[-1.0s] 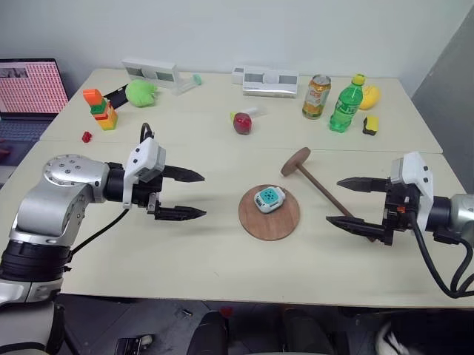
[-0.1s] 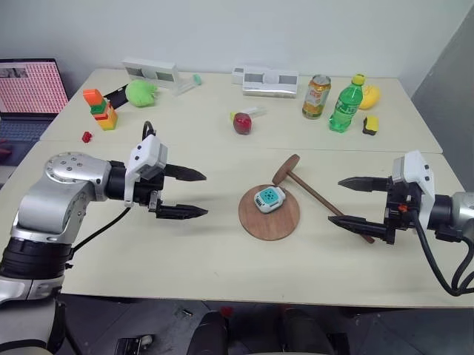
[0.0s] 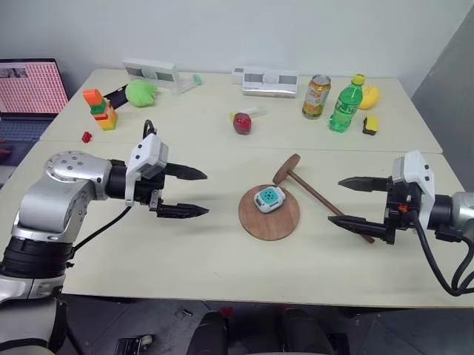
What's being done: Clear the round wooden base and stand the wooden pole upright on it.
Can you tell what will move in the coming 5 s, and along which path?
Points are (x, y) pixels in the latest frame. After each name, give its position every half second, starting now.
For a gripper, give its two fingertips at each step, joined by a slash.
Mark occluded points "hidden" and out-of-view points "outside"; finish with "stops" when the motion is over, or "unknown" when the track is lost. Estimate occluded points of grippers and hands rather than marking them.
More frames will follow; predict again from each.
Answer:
teal and white plug adapter: (270, 199) (270, 199) (270, 198) (266, 195) (231, 171) (188, 144) (186, 151) (183, 153) (181, 153) (179, 153) (176, 153)
wooden pole with round top: (312, 191) (312, 191) (312, 191) (312, 191) (313, 191) (314, 190) (310, 189) (308, 189) (307, 182) (304, 165) (302, 147)
left gripper: (207, 177)/(210, 211) (242, 177)/(248, 209) (269, 186)/(276, 211) (269, 187)/(275, 208) (233, 163)/(241, 183) (190, 139)/(202, 151) (177, 146)/(193, 160) (179, 156)/(190, 184) (214, 171)/(209, 209) (218, 177)/(213, 216) (221, 184)/(216, 222)
right gripper: (338, 183)/(327, 218) (337, 182)/(327, 217) (328, 180)/(317, 217) (324, 179)/(313, 217) (322, 179)/(312, 217) (319, 177)/(309, 214) (322, 175)/(311, 212) (330, 177)/(316, 207) (332, 177)/(318, 196) (323, 172)/(313, 185) (315, 166)/(308, 175)

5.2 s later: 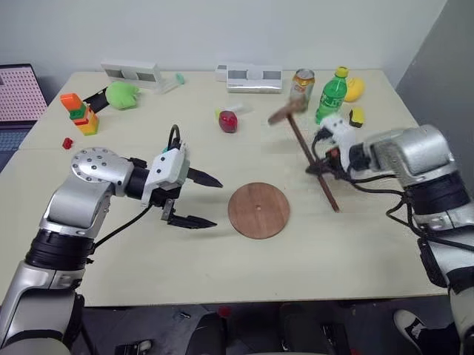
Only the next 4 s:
wooden pole with round top: (301, 141) (287, 91) (264, 125) (260, 142) (264, 143) (261, 145) (262, 148) (264, 150) (263, 153)
left gripper: (223, 186)/(218, 224) (217, 190)/(211, 228) (217, 194)/(211, 231) (217, 195)/(211, 233) (216, 196)/(210, 234) (216, 195)/(210, 234) (217, 196)/(211, 234) stops
right gripper: (311, 164)/(306, 171) (276, 132)/(271, 138) (252, 160)/(248, 166) (251, 171)/(246, 177) (253, 170)/(249, 176) (252, 172)/(248, 178) (252, 175)/(248, 181) (254, 177)/(249, 183) (253, 178)/(248, 185)

